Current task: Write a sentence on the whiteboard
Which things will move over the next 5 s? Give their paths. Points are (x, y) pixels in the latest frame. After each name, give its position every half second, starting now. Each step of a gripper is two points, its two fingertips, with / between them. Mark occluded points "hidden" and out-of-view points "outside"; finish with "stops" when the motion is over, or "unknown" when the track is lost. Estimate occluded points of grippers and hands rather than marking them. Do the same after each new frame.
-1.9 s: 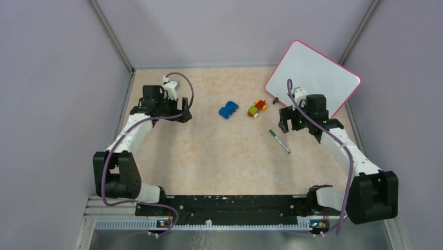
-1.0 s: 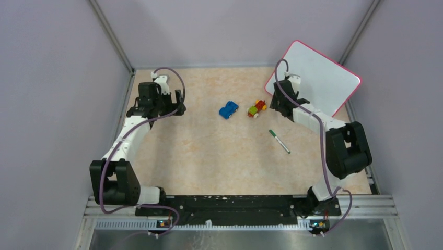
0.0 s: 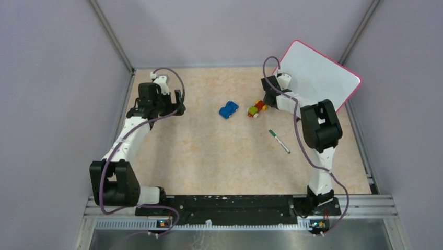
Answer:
red-framed whiteboard: (313, 84) (315, 84) (316, 84) (316, 84) (315, 84) (316, 84) (315, 83) (301, 80) (274, 81) (247, 90) (232, 101)
blue toy car: (228, 110) (228, 110) (228, 110) (228, 110) (228, 110) (228, 110) (228, 110) (228, 110) (219, 116) (200, 130) (182, 144)
red, green and yellow brick toy: (257, 108) (257, 108) (257, 108) (257, 108) (257, 108) (257, 108) (257, 108) (253, 111) (244, 121) (233, 137) (231, 151)
robot's left gripper: (167, 108)/(185, 108) (167, 108)/(185, 108) (166, 109)/(184, 109) (166, 109)/(184, 108) (167, 109)/(185, 108) (166, 108)/(185, 108) (167, 108)/(185, 108) (167, 108)/(185, 108) (167, 106)/(184, 104) (162, 107)/(180, 105) (153, 97)/(171, 93)
robot's right gripper: (270, 101)/(277, 103) (272, 101)/(278, 102) (275, 99)/(279, 100) (277, 104)/(279, 104) (276, 110)/(284, 111) (277, 106)/(282, 107) (278, 107)/(280, 107) (271, 109)/(273, 109) (251, 115)/(253, 114) (236, 126)/(238, 125) (229, 142)/(230, 140)

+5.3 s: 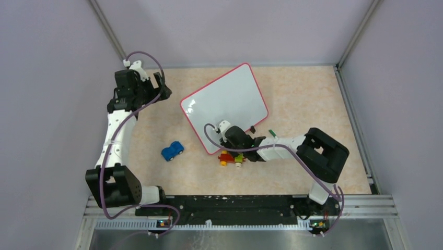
red-framed whiteboard: (224, 108) (218, 117) (215, 120) (212, 124) stops
blue toy car: (172, 151) (165, 156) stops
red, green and yellow brick toy: (231, 159) (230, 167) (229, 170) (229, 176) (232, 178) stops
white marker pen: (280, 142) (280, 142) (280, 142) (280, 142) (280, 142) (280, 142) (280, 142) (280, 142) (274, 130) (259, 136) (251, 150)
green marker cap: (272, 133) (272, 133) (272, 133) (272, 133) (272, 133) (272, 133) (272, 133) (271, 133) (265, 120) (248, 126) hidden
robot's left gripper: (152, 96)/(170, 91) (152, 95)/(170, 90) (152, 95)/(170, 90) (152, 95)/(170, 90) (154, 95)/(172, 90) (156, 94)/(173, 90) (166, 91)/(183, 94) (175, 94)/(191, 101) (186, 87)/(199, 97) (206, 91)/(209, 115) (240, 137)/(230, 155)
robot's right gripper: (228, 149)/(229, 148) (223, 159)/(225, 157) (223, 160)/(225, 159) (221, 168)/(224, 164) (227, 170)/(233, 162) (240, 147)/(247, 138) (275, 138)/(281, 134) (278, 144)/(282, 141) (275, 137)/(275, 137) (258, 130)/(258, 130) (248, 152)/(248, 152)

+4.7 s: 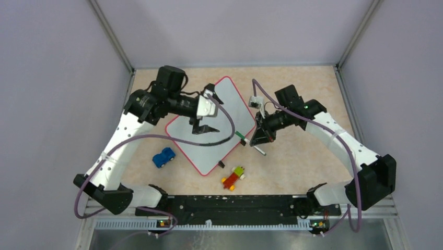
white marker pen: (252, 144) (250, 154) (248, 147) (246, 136) (243, 125) (246, 116) (248, 118) (248, 119) (260, 109) (283, 97) (305, 90)
green marker cap: (239, 135) hidden hidden hidden (228, 124) (229, 118) (230, 120) (230, 120) (228, 121) (226, 122) hidden
robot's left gripper: (224, 104)/(220, 130) (241, 141)/(233, 155) (240, 146)/(237, 152) (238, 143)/(238, 145) (228, 127)/(229, 128) (232, 120)/(232, 122) (235, 121)/(236, 123) (237, 121)/(237, 123) (232, 120)/(233, 122) (248, 129)/(249, 131) (267, 158)/(267, 160)
robot's right gripper: (251, 143)/(251, 143) (248, 154)/(248, 154) (247, 157)/(247, 157) (247, 152)/(248, 144) (249, 131)/(250, 122) (248, 125)/(247, 121) (246, 121)/(245, 119) (245, 120)/(245, 119) (252, 116)/(252, 116) (283, 94)/(283, 94) (304, 90)/(305, 90)

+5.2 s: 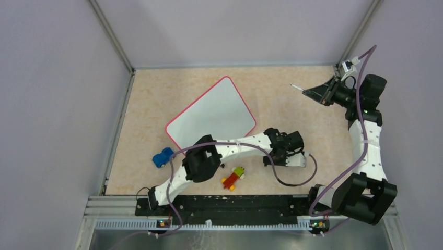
red-framed whiteboard: (210, 126) (210, 126) (210, 126) (210, 126) (210, 126) (213, 129) (221, 134) stops
white marker pen: (307, 92) (306, 93) (306, 93) (305, 93) (305, 94) (305, 94) (305, 95) (306, 93) (307, 84) (282, 93) (263, 107)
robot's left gripper: (267, 160)/(266, 162) (268, 159)/(268, 165) (262, 145)/(260, 155) (250, 136)/(246, 146) (246, 137)/(242, 145) (246, 145)/(245, 147) (256, 154)/(255, 156) (267, 143)/(259, 161) (249, 109)/(254, 131) (192, 88)/(209, 100) (184, 105)/(197, 115)
robot's right gripper: (304, 92)/(304, 92) (304, 92)/(304, 92) (303, 93)/(304, 93) (303, 94)/(303, 94) (303, 94)/(303, 94) (303, 94)/(303, 94) (303, 94)/(303, 94) (303, 95)/(303, 95) (307, 83)/(308, 83) (278, 91)/(278, 91) (256, 110)/(256, 110)

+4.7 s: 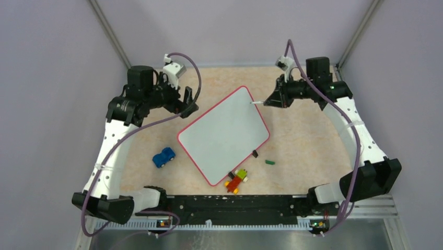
white marker pen: (267, 103) (260, 111) (258, 116) (257, 119) (255, 122) (242, 127) (219, 130) (207, 131) hidden hidden hidden
robot's left gripper: (181, 96)/(198, 107) (194, 108)/(203, 116) (205, 107)/(210, 111) (218, 114)/(220, 116) (226, 116)/(227, 117) (207, 104)/(211, 109) (202, 116)/(205, 119) stops
robot's right gripper: (264, 103)/(265, 102) (256, 112)/(256, 112) (256, 116)/(256, 116) (255, 120)/(255, 119) (253, 123)/(253, 122) (241, 127)/(241, 127) (217, 131)/(217, 130) (202, 135)/(202, 134) (199, 132)/(200, 131) stops

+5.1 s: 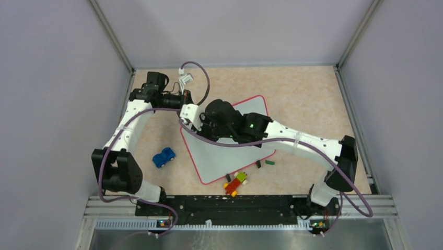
white marker pen: hidden (207, 130) hidden hidden hidden hidden hidden hidden (218, 133) stops
robot's right gripper: (199, 132)/(199, 132) (206, 132)/(206, 131) (212, 127)/(212, 127) (205, 136)/(205, 135) (205, 134)/(205, 133) (205, 130)/(205, 129) (205, 137)/(206, 136) (207, 149)/(208, 148) (212, 133)/(212, 132) (215, 137)/(215, 136) (213, 136)/(214, 136)

